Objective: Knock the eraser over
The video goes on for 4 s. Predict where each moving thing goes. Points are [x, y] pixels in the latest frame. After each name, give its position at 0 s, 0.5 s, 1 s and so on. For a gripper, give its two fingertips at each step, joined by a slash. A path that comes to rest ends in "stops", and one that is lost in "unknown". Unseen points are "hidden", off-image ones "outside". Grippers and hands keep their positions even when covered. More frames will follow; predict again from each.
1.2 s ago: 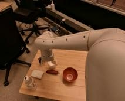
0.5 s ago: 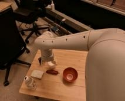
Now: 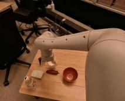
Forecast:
black eraser: [41, 61] [41, 61] [41, 61] [41, 61] [41, 61] [41, 61] [41, 61] [41, 60] [40, 59]
robot's right gripper: [43, 67]/[57, 65] [43, 67]/[57, 65] [43, 67]/[57, 65] [41, 66]/[55, 64] [38, 67]/[48, 65] [37, 66]/[38, 66] [39, 66]/[40, 66] [40, 62]/[41, 62] [45, 59]/[46, 59]

